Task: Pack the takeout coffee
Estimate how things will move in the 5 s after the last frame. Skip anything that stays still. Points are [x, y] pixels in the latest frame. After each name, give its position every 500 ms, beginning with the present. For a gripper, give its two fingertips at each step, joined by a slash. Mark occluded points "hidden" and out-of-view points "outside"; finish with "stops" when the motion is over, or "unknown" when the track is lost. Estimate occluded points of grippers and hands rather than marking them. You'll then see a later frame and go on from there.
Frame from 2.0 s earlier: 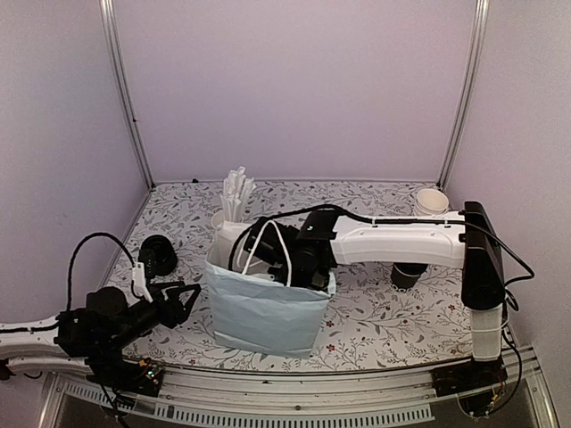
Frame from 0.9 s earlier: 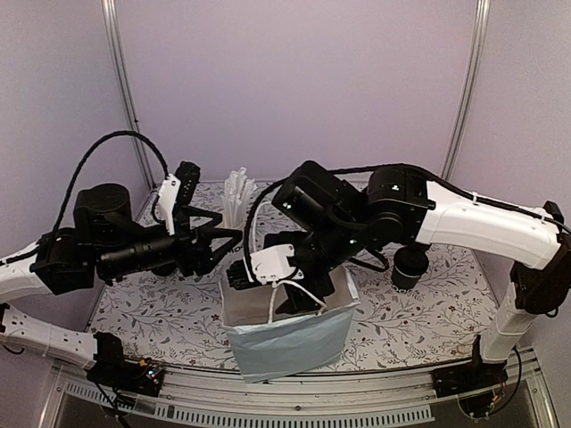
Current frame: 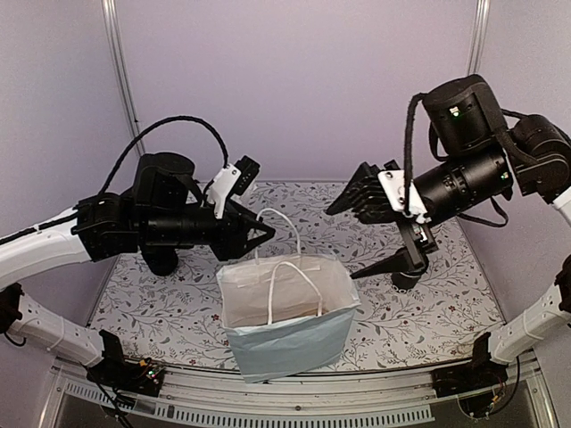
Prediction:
light blue paper bag: [288, 317] [288, 317] [273, 264] [262, 234] [267, 246] [274, 259] [281, 272] [283, 276] [282, 272] [271, 243] [276, 250]
brown cardboard cup carrier: [290, 334] [290, 334] hidden hidden hidden hidden hidden hidden hidden [253, 241] [264, 255]
robot's left gripper: [262, 222]/[274, 233] [274, 219]/[279, 223] [273, 155]/[273, 155] [273, 118]/[273, 118] [273, 134]/[273, 134] [270, 139]/[270, 139] [243, 131]/[274, 146] [244, 169]/[265, 187] [265, 210]/[270, 216] [259, 200]/[259, 200] [257, 214]/[257, 214]
robot's right gripper: [350, 277]/[327, 215] [322, 310]/[308, 279] [285, 195]/[285, 194] [275, 159]/[275, 159] [273, 160]/[273, 159] [270, 173]/[270, 172] [282, 203]/[282, 162] [349, 186]/[353, 152] [396, 243]/[402, 216] [402, 247]/[409, 222] [400, 251]/[408, 227]

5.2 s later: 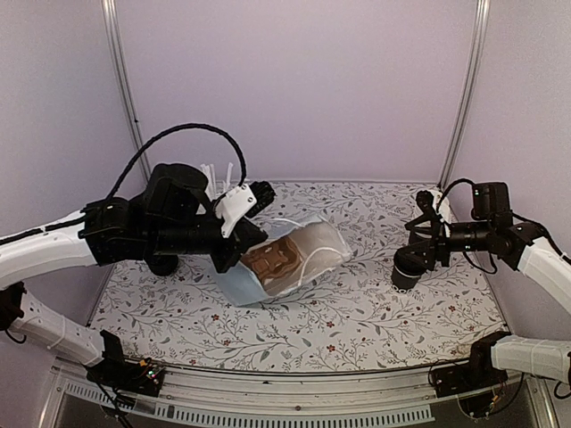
light blue paper bag: [281, 260] [295, 290] [306, 307] [316, 324] [291, 283] [276, 261] stops
black lidded coffee cup: [409, 269] [409, 269] [409, 269] [409, 269] [409, 269] [409, 269] [409, 269] [409, 269] [409, 269] [409, 269] [406, 258]
brown cardboard cup carrier: [270, 262] [284, 301] hidden hidden hidden hidden hidden hidden hidden hidden hidden
robot's left gripper: [265, 236]/[265, 236] [271, 262]/[271, 262] [297, 311]/[297, 312] [298, 313]/[299, 315] [257, 232]/[264, 241] [233, 194]/[255, 213] [214, 189]/[236, 205] [211, 190]/[233, 206] [210, 194]/[232, 210] stops
robot's right gripper: [400, 251]/[407, 227] [398, 252]/[405, 228] [398, 254]/[405, 230] [401, 250]/[407, 226] [403, 253]/[413, 228] [412, 255]/[422, 228] [415, 260]/[419, 237] [411, 266]/[415, 242] [410, 267]/[413, 246] stops

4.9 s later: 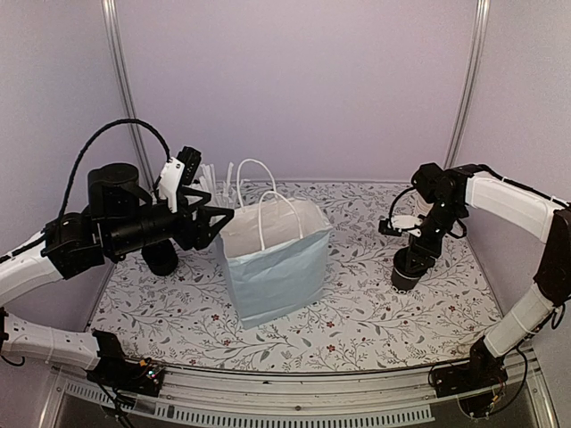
light blue paper bag: [273, 260] [273, 260] [273, 260] [273, 260] [273, 260] [274, 263] [275, 266] [281, 273] [291, 283] [299, 295] [303, 303]
black lidded coffee cup: [409, 269] [395, 210] [347, 162] [308, 175] [305, 205] [306, 227] [309, 236] [311, 242] [315, 252] [322, 281] [327, 283]
brown cardboard cup carrier: hidden hidden hidden hidden hidden hidden hidden hidden [289, 294] [294, 297] [301, 295]
robot's left gripper: [210, 197]/[232, 213] [208, 196]/[232, 210] [215, 194]/[236, 206] [235, 205]/[248, 213] [247, 210]/[251, 212] [233, 196]/[249, 205] [252, 205]/[260, 210] [267, 215]/[267, 215] [286, 231]/[286, 231] [291, 231]/[297, 237] [253, 191]/[268, 202]
robot's right gripper: [409, 270]/[413, 250] [404, 217]/[407, 193] [365, 164]/[366, 134] [326, 185]/[324, 150] [323, 215]/[318, 180] [324, 234]/[316, 197] [326, 244]/[316, 207] [327, 252]/[315, 214] [331, 259]/[319, 221] [343, 294]/[324, 260] [350, 295]/[333, 262]

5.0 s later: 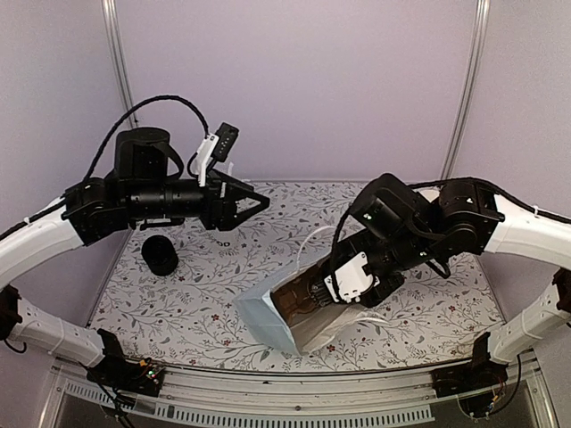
light blue paper bag: [303, 303] [304, 304] [306, 304] [309, 305] [309, 305] [309, 305] [309, 305] [309, 304] [308, 302] [308, 299] [306, 291]
robot's left gripper: [253, 191]/[268, 202] [266, 242]/[282, 249] [280, 241]/[293, 246] [285, 244]/[295, 248] [289, 252]/[297, 256] [289, 248]/[295, 252] [292, 250]/[296, 253] [291, 250]/[294, 254] [288, 258]/[292, 262] stops
robot's right gripper: [350, 295]/[333, 262] [347, 296]/[330, 265] [336, 293]/[318, 264] [341, 299]/[323, 272] [339, 294]/[322, 267] [331, 299]/[314, 271] [327, 300]/[310, 273] [327, 299]/[311, 271] [327, 299]/[313, 271] [325, 298]/[311, 270] [319, 296]/[305, 267]

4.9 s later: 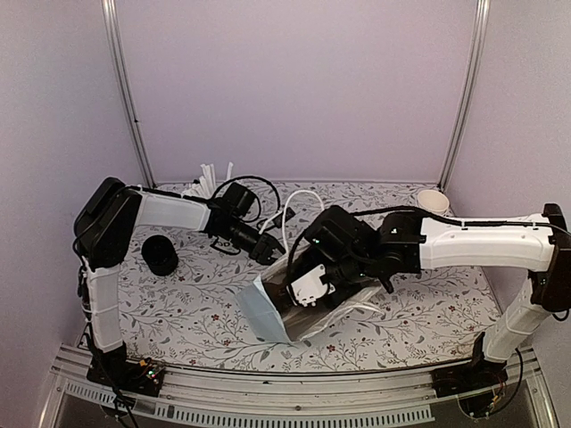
light blue paper bag: [307, 292] [302, 291] [298, 301] [296, 302] [296, 302] [295, 301] [294, 300] [295, 299] [300, 297] [307, 287] [323, 284]
black lidded coffee cup: [319, 282] [317, 291] [316, 303] [315, 304] [315, 304] [314, 304] [313, 304] [314, 304] [320, 301] [327, 290] [339, 287]
brown cardboard cup carrier: [295, 292] [296, 310] [294, 323] hidden hidden hidden hidden hidden hidden hidden hidden
robot's left gripper: [290, 261]/[292, 264] [291, 262]/[292, 264] [291, 259]/[291, 261] [287, 252]/[288, 255] [276, 236]/[278, 241] [276, 234]/[278, 239] [275, 233]/[277, 238] [275, 233]/[277, 238] [274, 232]/[276, 237] [252, 205]/[257, 213] [270, 235]/[277, 243]
robot's right gripper: [320, 294]/[306, 266] [318, 301]/[303, 273] [323, 314]/[308, 287] [322, 312]/[308, 287] [322, 316]/[308, 291] [319, 319]/[308, 293] [320, 319]/[310, 292] [320, 313]/[310, 287] [329, 319]/[315, 282] [324, 304]/[310, 264] [326, 298]/[312, 255]

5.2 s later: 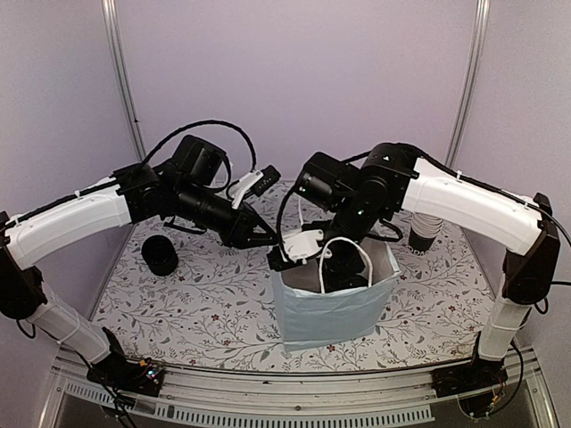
light blue paper bag: [334, 289] [334, 289] [333, 288] [322, 279] [311, 269] [319, 285] [332, 315] [331, 313] [329, 300] [327, 291] [327, 289]
black lidded coffee cup: [346, 292] [346, 292] [346, 292] [335, 284] [324, 272] [329, 281] [337, 300] [338, 295] [339, 285] [339, 278] [338, 277]
brown cardboard cup carrier: hidden hidden hidden hidden hidden [307, 293] [316, 302] [317, 296] [318, 289] [318, 284] [318, 283]
robot's left gripper: [274, 237]/[278, 242] [284, 219]/[291, 227] [309, 229]/[314, 237] [308, 232]/[308, 232] [290, 214]/[290, 214] [320, 254]/[321, 256] [325, 300]/[326, 304] [324, 294]/[325, 296] [323, 260]/[323, 261] [329, 263]/[329, 264] [327, 254]/[327, 254]
robot's right gripper: [324, 299]/[309, 257] [328, 283]/[307, 234] [343, 252]/[326, 198] [412, 191]/[423, 148] [404, 267]/[417, 238] [400, 262]/[413, 232] [398, 264]/[410, 236] [403, 251]/[411, 224] [412, 233]/[405, 205] [370, 294]/[359, 275] [359, 303]/[344, 281]

